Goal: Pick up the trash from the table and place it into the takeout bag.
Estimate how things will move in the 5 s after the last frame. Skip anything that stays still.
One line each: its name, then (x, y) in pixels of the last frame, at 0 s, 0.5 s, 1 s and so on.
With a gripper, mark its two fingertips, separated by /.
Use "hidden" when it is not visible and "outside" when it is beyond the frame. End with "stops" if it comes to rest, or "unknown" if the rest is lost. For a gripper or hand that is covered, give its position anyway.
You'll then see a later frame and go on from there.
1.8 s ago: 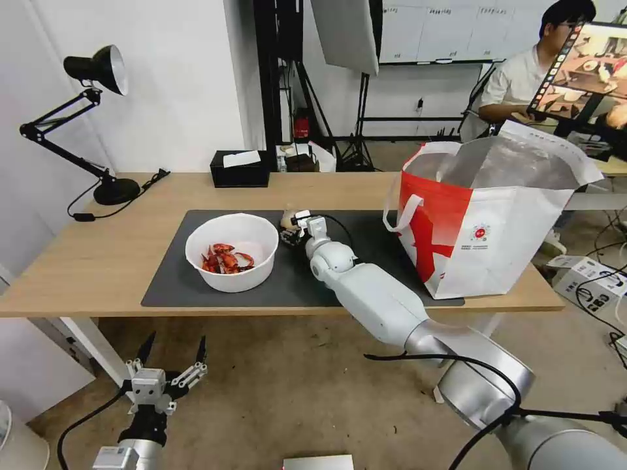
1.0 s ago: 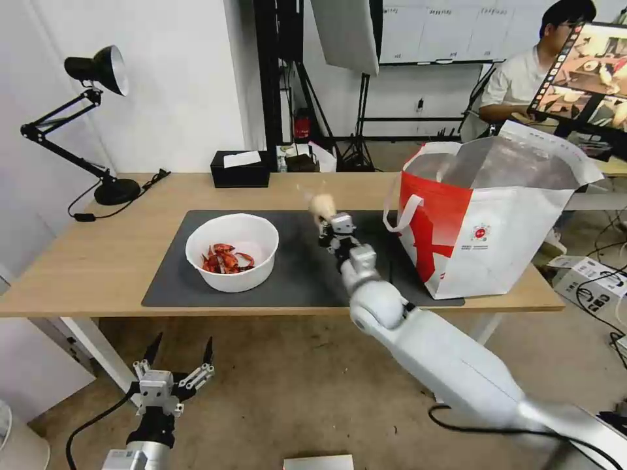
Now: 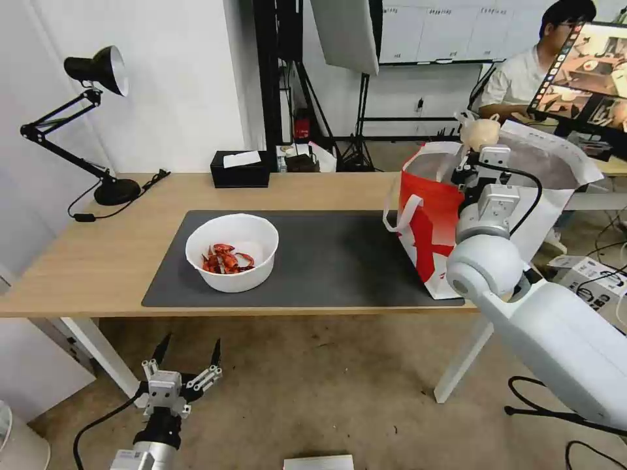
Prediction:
plastic-wrapped beige food scrap: (479, 133) (478, 148) hidden hidden hidden hidden hidden hidden hidden hidden hidden
robot's left gripper: (169, 336)/(220, 341) (168, 334)/(220, 339) (167, 332)/(219, 338) (167, 331)/(219, 336) (169, 329)/(221, 335) (176, 337)/(228, 343) (180, 340)/(231, 347) stops
robot's right gripper: (483, 141)/(479, 141) (503, 150)/(468, 148) (509, 155)/(453, 153) (475, 153)/(422, 152) (419, 212)/(377, 229) (431, 308)/(392, 319) (430, 324)/(390, 336) (425, 322)/(385, 335) (424, 322)/(385, 335) (427, 313)/(385, 328) (427, 313)/(385, 328)

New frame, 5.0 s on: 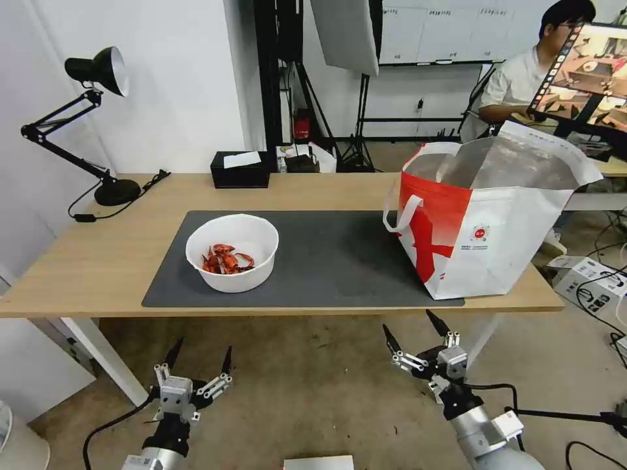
white bowl of crayfish shells: (232, 253) (232, 253) (232, 253) (232, 253) (232, 253) (232, 253) (232, 253) (239, 253) (243, 259) (268, 225) (341, 155)
robot's left gripper: (181, 341)/(232, 349) (179, 337)/(229, 345) (153, 288)/(204, 293) (134, 243)/(181, 244) (164, 251)/(201, 244) (168, 257)/(202, 247) (183, 255)/(216, 245) (200, 255)/(212, 251) (209, 257)/(209, 257) (232, 203)/(232, 203) (295, 139)/(295, 139)

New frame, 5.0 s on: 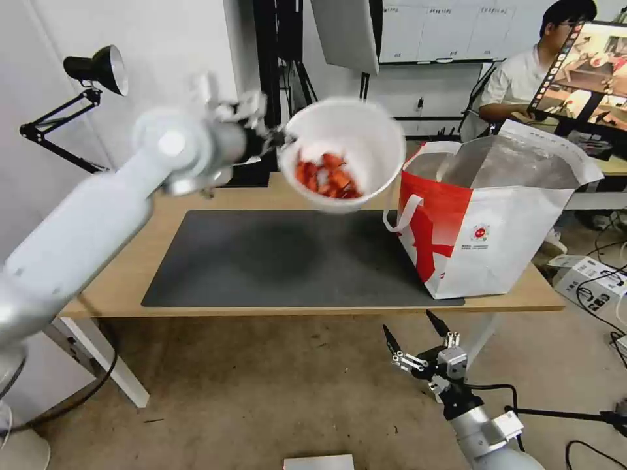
white bowl of crayfish shells: (341, 155) (389, 154) (438, 154) (474, 160) (463, 189) (455, 209) stops
robot's left gripper: (295, 139)/(295, 139) (389, 98)/(389, 98) (420, 109)/(420, 109) (430, 140)/(430, 140) (431, 167)/(444, 168) (405, 159)/(444, 162) (299, 149)/(342, 151) (191, 188)/(235, 189) (161, 241)/(208, 241) (158, 297)/(207, 295) (150, 313)/(200, 307)

